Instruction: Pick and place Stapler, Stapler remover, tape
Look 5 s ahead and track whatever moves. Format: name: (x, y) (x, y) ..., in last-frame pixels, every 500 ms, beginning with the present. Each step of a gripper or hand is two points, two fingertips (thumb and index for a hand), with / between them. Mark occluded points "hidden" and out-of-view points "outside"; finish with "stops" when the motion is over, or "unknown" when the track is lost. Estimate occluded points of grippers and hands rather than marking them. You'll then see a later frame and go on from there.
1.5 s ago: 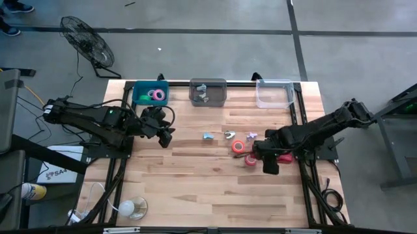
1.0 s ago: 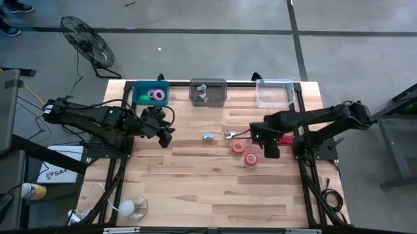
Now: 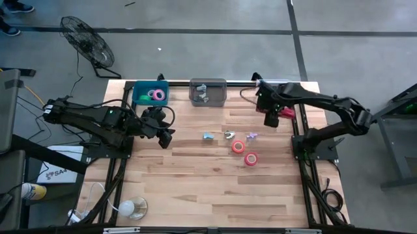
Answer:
red stapler: (276, 110) (277, 104) (279, 98) (280, 92) (278, 90) (275, 93) (274, 96) stops
human hand: outside outside outside (309, 231)/(312, 226) (304, 230)/(306, 223) (301, 230)/(302, 221) (299, 229)/(301, 218) (298, 227)/(300, 215) (301, 230)/(305, 216) (302, 231)/(308, 216) outside
robot's right gripper: (270, 115)/(271, 108) (270, 100)/(274, 93) (273, 93)/(275, 85) (275, 95)/(276, 88) (270, 94)/(270, 87) (268, 98)/(268, 91) (267, 104)/(267, 97) (267, 104)/(267, 97) (271, 102)/(271, 88) (271, 99)/(272, 85) (266, 99)/(271, 84)

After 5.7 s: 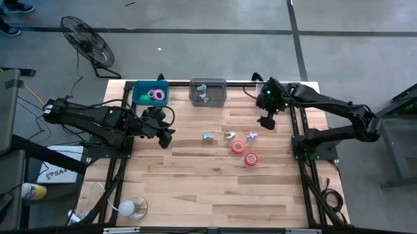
purple staple remover: (251, 136) (251, 136) (251, 136) (251, 136) (251, 136) (251, 136) (251, 135) (244, 126) hidden hidden hidden
robot's right gripper: (257, 121)/(260, 108) (260, 137)/(259, 123) (257, 140)/(255, 127) (256, 141)/(254, 128) (255, 143)/(254, 131) (254, 139)/(253, 132) (254, 135)/(254, 134) (249, 131)/(249, 129) (231, 107)/(231, 106) (213, 92)/(214, 91) (217, 98)/(217, 97)

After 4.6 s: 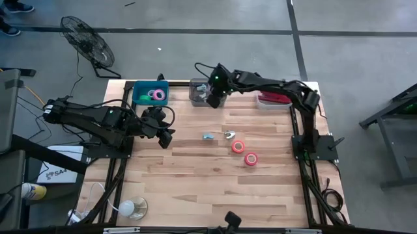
robot's right gripper: (212, 93)/(213, 92) (217, 99)/(218, 98) (216, 101)/(219, 98) (219, 99)/(221, 95) (231, 117)/(232, 113) (237, 136)/(235, 133) (240, 139)/(236, 131) (236, 137)/(231, 129) (230, 139)/(225, 131) (230, 136)/(226, 132) (229, 136)/(228, 132)

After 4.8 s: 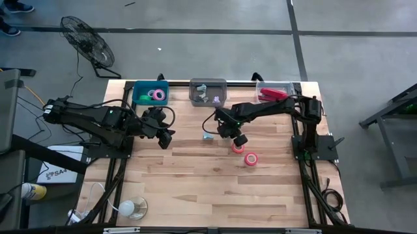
robot's right gripper: (229, 136)/(227, 132) (222, 127)/(220, 124) (209, 102)/(209, 98) (212, 83)/(214, 81) (217, 91)/(219, 89) (217, 96)/(219, 94) (218, 99)/(220, 96) (217, 98)/(222, 93) (217, 95)/(222, 87) (211, 110)/(213, 99) (204, 130)/(206, 117)

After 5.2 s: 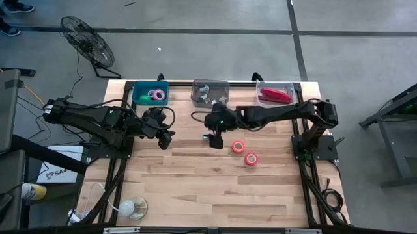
light blue staple remover: (208, 136) (208, 136) hidden hidden hidden (207, 130) (210, 107) hidden hidden hidden hidden
robot's right gripper: (204, 135)/(205, 122) (207, 144)/(208, 132) (207, 143)/(209, 131) (206, 144)/(207, 137) (207, 143)/(207, 141) (207, 133)/(207, 131) (210, 106)/(211, 105) (212, 93)/(213, 92) (213, 92)/(214, 91) stops

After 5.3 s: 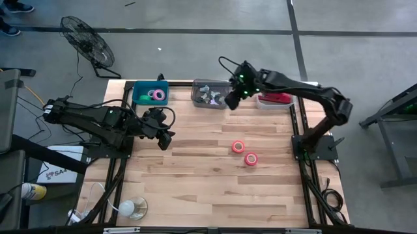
red tape roll: (251, 159) (251, 159) (251, 159) (251, 159) (251, 159) (251, 159) (251, 159) (251, 159) (250, 158) (241, 151) (230, 143)
robot's left gripper: (171, 128)/(175, 133) (173, 128)/(178, 133) (174, 125)/(178, 130) (174, 125)/(177, 132) (174, 124)/(177, 132) (174, 124)/(177, 132) (174, 124)/(177, 132) (174, 124)/(177, 132) (174, 124)/(177, 132) (177, 126)/(180, 134) (188, 124)/(189, 132)
robot's right gripper: (225, 99)/(229, 96) (245, 111)/(248, 106) (249, 126)/(252, 121) (249, 141)/(252, 135) (246, 154)/(249, 148) (252, 156)/(258, 153) (257, 156)/(263, 154) (254, 157)/(260, 156) (257, 157)/(260, 157) (247, 151)/(248, 151) (223, 130)/(224, 129)

